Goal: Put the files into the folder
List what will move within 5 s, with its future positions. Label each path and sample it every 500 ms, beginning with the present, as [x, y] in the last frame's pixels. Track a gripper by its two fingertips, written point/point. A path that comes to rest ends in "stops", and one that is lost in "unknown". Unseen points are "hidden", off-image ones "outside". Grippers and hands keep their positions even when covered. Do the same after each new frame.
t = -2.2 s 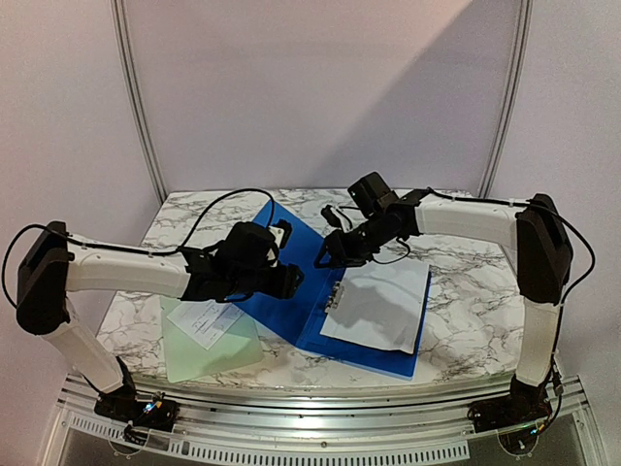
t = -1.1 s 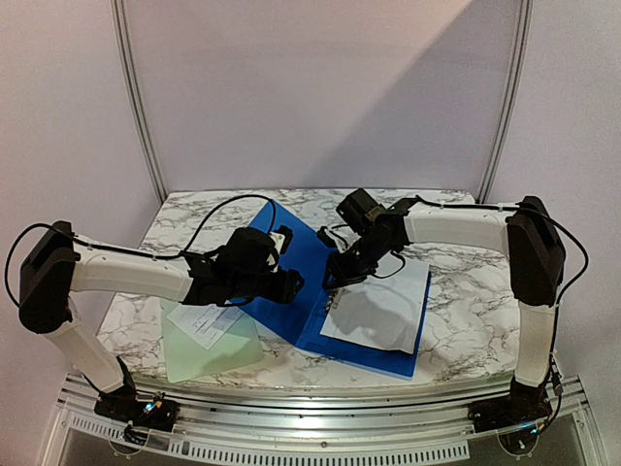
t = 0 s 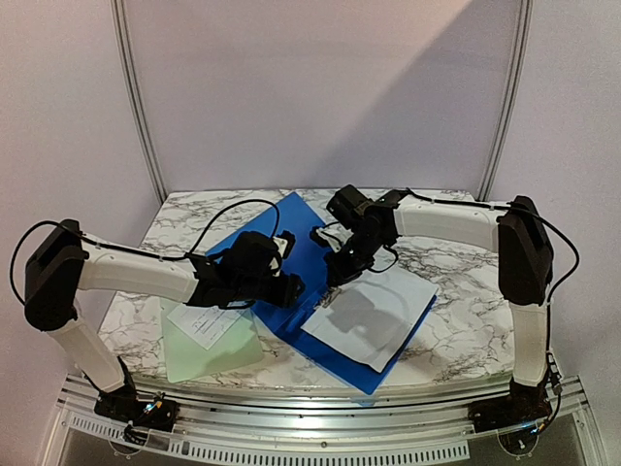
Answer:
blue folder: [320, 289] [314, 296] [315, 305] [315, 307] [316, 308] [316, 310] [316, 310] [315, 310] [312, 311] [310, 310] [308, 307]
large white paper sheets: [370, 313] [365, 310] [363, 310] [363, 310] [363, 314] [363, 317] [363, 318] stops
robot's left gripper: [282, 280]/[303, 287] [266, 303]/[284, 310] [267, 313]/[281, 318] [272, 312]/[284, 316] [274, 311]/[286, 315] [275, 311]/[286, 315] [277, 312]/[287, 315] [279, 314]/[289, 318] [287, 320]/[296, 325] stops
robot's right gripper: [329, 284]/[329, 284] [323, 293]/[323, 293] [318, 301]/[318, 300] [315, 306]/[315, 306] [317, 313]/[317, 313] [314, 318]/[315, 318] [313, 322]/[314, 321] [313, 323]/[313, 323] [309, 322]/[310, 321] [304, 323]/[310, 318] [299, 315]/[314, 306]

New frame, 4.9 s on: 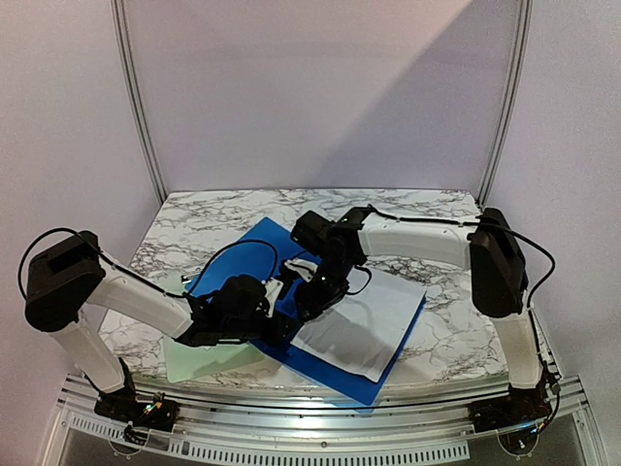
robot's left gripper: [289, 322]/[298, 326] [283, 319]/[294, 326] [300, 287]/[310, 297] [306, 290]/[314, 299] [309, 291]/[314, 297] [310, 294]/[312, 297] [310, 296]/[312, 298] [308, 299]/[310, 301] [305, 306]/[308, 307] [307, 312]/[309, 313] [307, 317]/[310, 318]
robot's right gripper: [300, 321]/[314, 312] [316, 291]/[328, 285] [321, 281]/[328, 279] [319, 282]/[325, 281] [321, 285]/[325, 284] [321, 285]/[325, 284] [321, 284]/[324, 283] [320, 282]/[321, 282] stops

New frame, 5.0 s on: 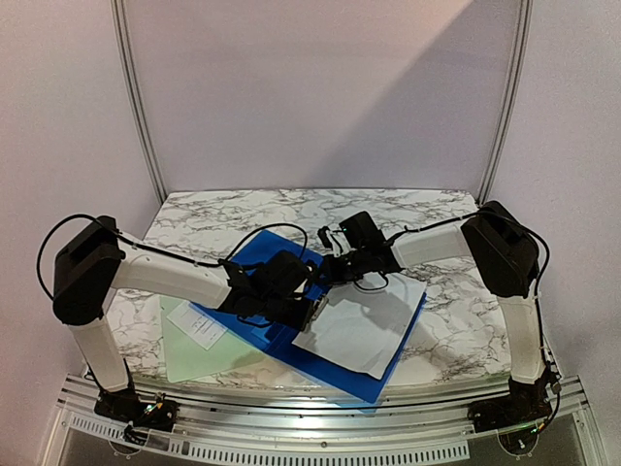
robot's left gripper: [307, 317]/[310, 318] [307, 318]/[310, 319] [304, 315]/[306, 316] [300, 315]/[302, 315] [298, 314]/[301, 315] [288, 318]/[298, 322] [285, 310]/[297, 315] [278, 306]/[292, 312] [270, 301]/[284, 306] [268, 299]/[281, 304] [258, 300]/[270, 305]
robot's right gripper: [317, 280]/[317, 280] [317, 280]/[317, 280] [317, 280]/[317, 280] [317, 280]/[317, 280] [316, 280]/[317, 279] [316, 280]/[316, 280] [316, 280]/[316, 280] [313, 280]/[315, 280] [322, 276]/[329, 275] [355, 280]/[373, 277] [386, 292]/[417, 295]

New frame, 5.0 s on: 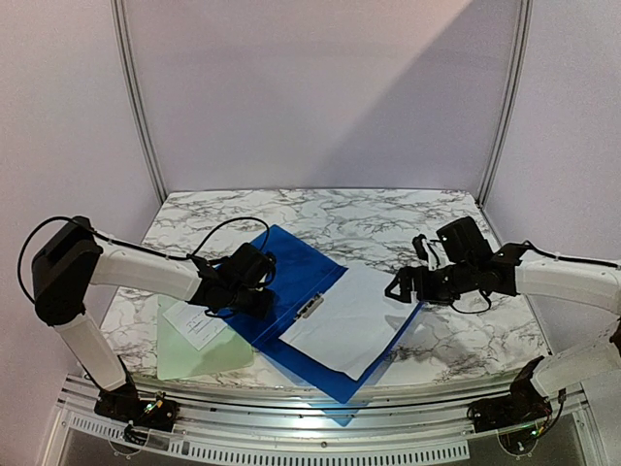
blue folder: [308, 312] [309, 313] [309, 313] [310, 309] [313, 303] [329, 298] [348, 295] [351, 292] [353, 287] [350, 279] [353, 275]
large white paper sheets: [351, 321] [351, 321] [351, 321] [354, 315] [360, 307] [378, 296] [402, 290] [405, 284] [406, 275] [400, 260] [401, 250]
robot's left gripper: [258, 300]/[270, 305] [260, 300]/[272, 304] [261, 300]/[272, 303] [261, 301]/[272, 304] [253, 296]/[271, 302] [244, 282]/[274, 292] [242, 264]/[274, 272] [254, 268]/[282, 270] [258, 275]/[282, 275] [258, 280]/[281, 280] [266, 287]/[289, 287]
robot's right gripper: [386, 292]/[417, 295] [397, 301]/[426, 311] [398, 316]/[409, 325] [397, 316]/[397, 316] [400, 300]/[401, 300] [421, 285]/[422, 285] [444, 276]/[445, 276] [444, 267]/[444, 267] [439, 255]/[441, 255] [423, 234]/[430, 235] [406, 223]/[418, 227]

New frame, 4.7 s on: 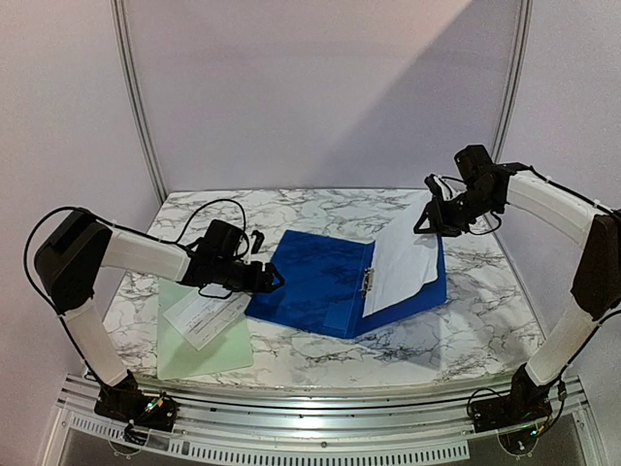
blue folder: [351, 278] [355, 272] [348, 274] [341, 276] [336, 282] [334, 286] [333, 289] [338, 288] [356, 285] [378, 283] [401, 288]
large white paper sheets: [401, 257] [401, 243] [376, 250] [350, 257] hidden hidden hidden hidden hidden hidden hidden
robot's left gripper: [261, 284]/[284, 283] [272, 291]/[295, 291] [280, 291]/[304, 292] [286, 292]/[310, 293] [284, 291]/[308, 293] [231, 269]/[262, 272] [214, 272]/[245, 275] [212, 274]/[243, 276] [214, 274]/[244, 276] [213, 274]/[243, 276] [201, 270]/[231, 271]
robot's right gripper: [415, 231]/[426, 233] [400, 216]/[411, 221] [378, 213]/[391, 221] [353, 209]/[365, 221] [338, 208]/[352, 219] [322, 234]/[339, 235] [263, 289]/[272, 287] [271, 296]/[279, 295] [302, 283]/[310, 282] [327, 266]/[334, 266] [359, 253]/[366, 254]

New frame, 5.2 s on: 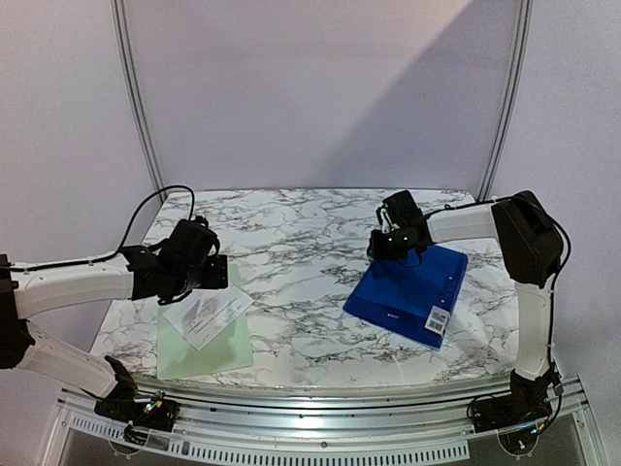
blue folder: [408, 290] [420, 298] stops
light green clipboard: [202, 321] [202, 321] [202, 321] [202, 321] [212, 318] [240, 303] [259, 280] stops
small printed paper slip: [208, 311] [208, 311] [208, 311] [208, 311] [217, 306] [239, 289] [254, 270] [258, 269] [264, 268] [271, 267] [310, 274]
robot's left gripper: [195, 268]/[225, 268] [165, 270]/[198, 264] [144, 301]/[172, 283] [150, 327]/[175, 306] [167, 327]/[191, 307] [201, 325]/[222, 303] [255, 314]/[279, 294] [239, 289]/[272, 280] [223, 264]/[253, 257] [240, 261]/[267, 254] [288, 260]/[314, 255]
robot's right gripper: [371, 253]/[378, 253] [379, 257]/[390, 258] [343, 256]/[366, 254] [341, 253]/[367, 250] [347, 257]/[374, 252] [355, 259]/[386, 254] [364, 260]/[395, 255] [332, 261]/[354, 265] [315, 259]/[336, 266] [318, 265]/[340, 271] [332, 261]/[352, 269]

